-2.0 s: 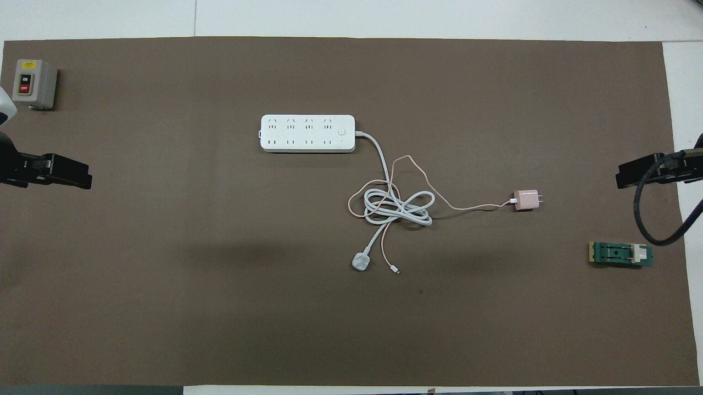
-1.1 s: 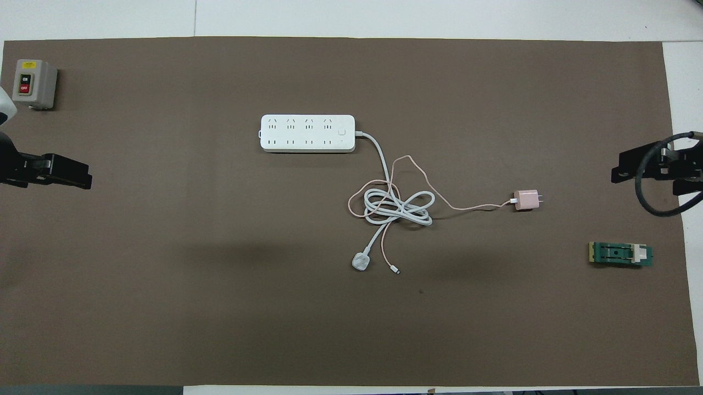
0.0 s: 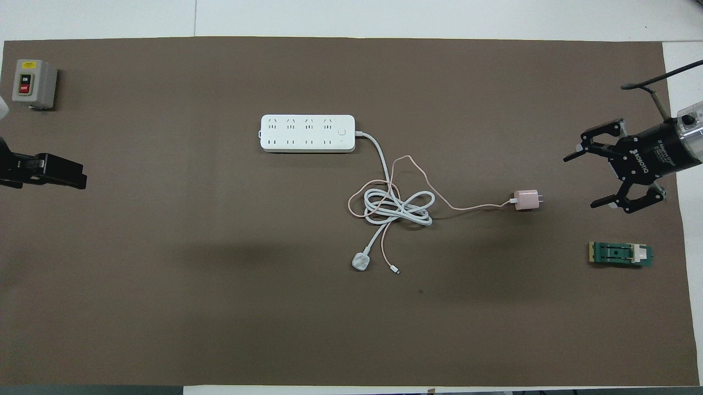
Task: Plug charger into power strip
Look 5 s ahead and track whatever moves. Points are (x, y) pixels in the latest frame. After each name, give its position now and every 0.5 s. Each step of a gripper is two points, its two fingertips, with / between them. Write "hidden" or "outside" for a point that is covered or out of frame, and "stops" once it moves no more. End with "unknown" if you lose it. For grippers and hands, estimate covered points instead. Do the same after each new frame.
pink charger: (526, 200) (526, 200) (526, 200) (526, 200) (526, 200) (526, 200) (526, 200) (524, 196) (501, 171) (432, 153) (369, 146)
robot's left gripper: (80, 182)/(20, 182) (94, 183)/(38, 183) (144, 197)/(110, 202) (201, 191)/(193, 202) (238, 168)/(246, 183) (288, 147)/(298, 162) (304, 147)/(311, 160) (303, 145)/(307, 154) (302, 144)/(306, 153) (299, 142)/(304, 151) (298, 139)/(304, 147)
robot's right gripper: (591, 202)/(565, 160) (562, 191)/(550, 149) (535, 202)/(524, 163) (528, 214)/(516, 177) (529, 214)/(517, 177) (528, 215)/(517, 178) (528, 215)/(518, 181) (523, 206)/(518, 186) (499, 181)/(494, 161) (434, 164)/(429, 141) (359, 158)/(357, 134)

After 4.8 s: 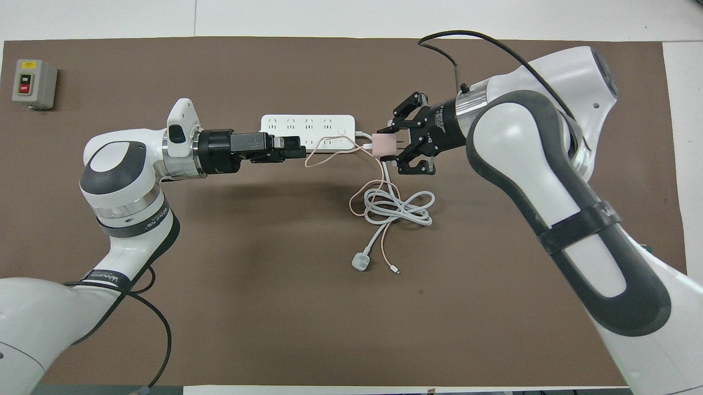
pink charger: (384, 145) (341, 147) (332, 151) (322, 154) stops
robot's left gripper: (298, 141)/(304, 150) (298, 136)/(304, 144) (298, 136)/(304, 144) (268, 117)/(280, 130) (268, 116)/(280, 129) (301, 127)/(307, 138) (303, 139)/(308, 148) (302, 143)/(309, 152) (304, 144)/(311, 153) (307, 145)/(313, 152) (312, 145)/(315, 149)
robot's right gripper: (383, 159)/(380, 135) (339, 162)/(337, 137) (319, 167)/(318, 141) (313, 172)/(311, 146) (315, 171)/(313, 145) stops

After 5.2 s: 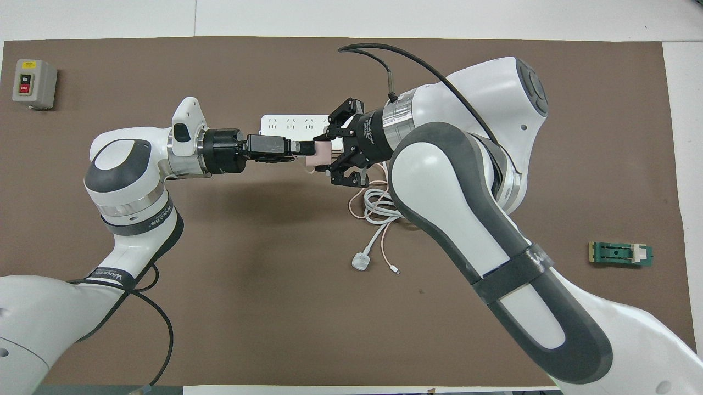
pink charger: (319, 154) (319, 154) (296, 135) (193, 151) (115, 165) (120, 159) (139, 153) (181, 115) (186, 90) (198, 83) (222, 89)
robot's left gripper: (313, 145)/(315, 148) (313, 146)/(315, 149) (290, 126)/(290, 130) (197, 132)/(192, 138) (111, 156)/(100, 161) (112, 144)/(99, 153) (126, 143)/(114, 156) (173, 107)/(171, 124) (176, 84)/(178, 99) (188, 78)/(190, 92) (213, 83)/(216, 97)
robot's right gripper: (319, 168)/(317, 142) (319, 173)/(317, 137) (324, 176)/(321, 127) (379, 145)/(377, 94) (444, 136)/(430, 83) (523, 138)/(487, 102) (592, 129)/(542, 120) (661, 139)/(603, 148) (694, 180)/(633, 191) (701, 197)/(640, 206) (698, 195)/(637, 204)

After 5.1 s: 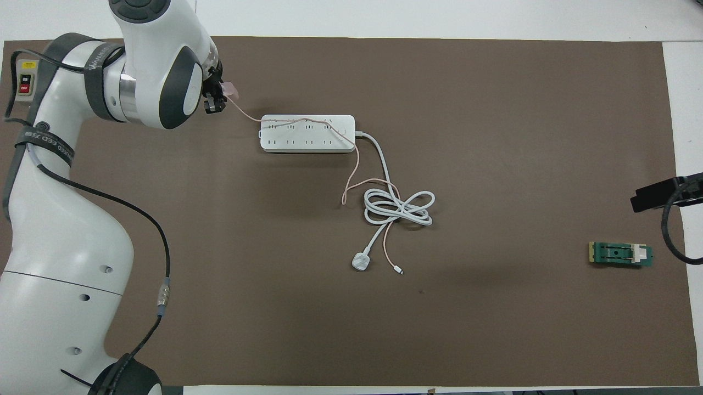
pink charger: (227, 90) (256, 118) (262, 127) (268, 132) (274, 137) stops
robot's left gripper: (219, 86)/(222, 100) (249, 115)/(251, 127) (254, 124)/(256, 136) (264, 127)/(265, 139) (267, 131)/(267, 143) stops

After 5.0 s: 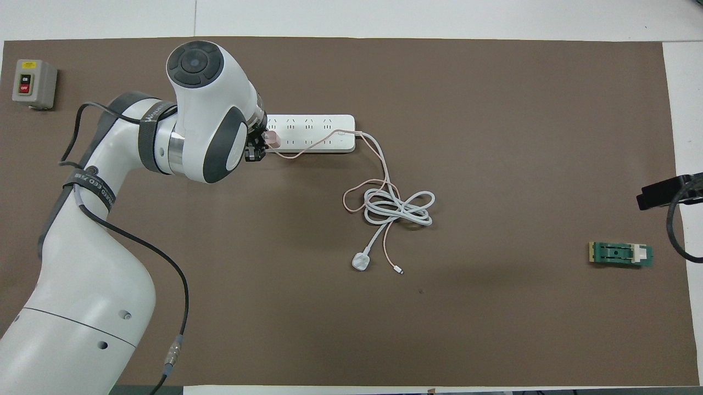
robot's left gripper: (263, 132)/(264, 145) (262, 134)/(262, 147) (260, 131)/(260, 144) (258, 130)/(259, 144) (263, 132)/(263, 145) (263, 131)/(263, 144) (264, 132)/(264, 145) (264, 133)/(264, 145) (265, 133)/(265, 146) (262, 128)/(261, 152) (226, 103)/(219, 145)

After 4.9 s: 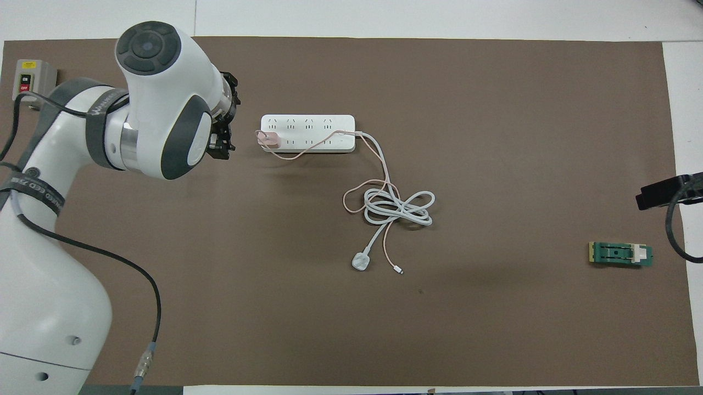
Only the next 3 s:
robot's left gripper: (234, 104)/(229, 146) (193, 106)/(172, 147) (153, 118)/(114, 151) (69, 161)/(14, 183) (72, 179)/(13, 197) (84, 191)/(25, 200) (83, 192)/(25, 198)

